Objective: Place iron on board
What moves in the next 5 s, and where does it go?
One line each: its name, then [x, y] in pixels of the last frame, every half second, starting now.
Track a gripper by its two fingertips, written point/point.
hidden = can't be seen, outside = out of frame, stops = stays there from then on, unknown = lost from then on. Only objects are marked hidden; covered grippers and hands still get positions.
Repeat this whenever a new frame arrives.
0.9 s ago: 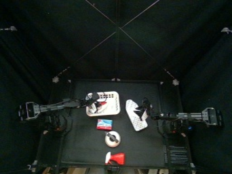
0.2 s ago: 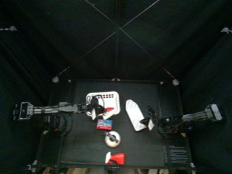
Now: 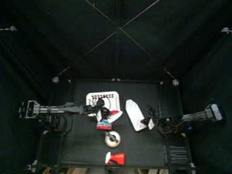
red and white toy iron: [113, 116] [125, 121] [134, 120] stops
robot's left gripper: [108, 111]/[108, 114] [123, 117]/[124, 120] [133, 117]/[133, 121] [137, 117]/[137, 121] stops
robot's right gripper: [141, 123]/[141, 122] [144, 128]/[144, 128] [143, 132]/[143, 131] [144, 131]/[144, 130] [147, 123]/[147, 122] [148, 124]/[148, 124] [149, 128]/[150, 127] [150, 127]/[151, 126] [150, 123]/[151, 122] [147, 125]/[151, 122] [146, 126]/[149, 123]

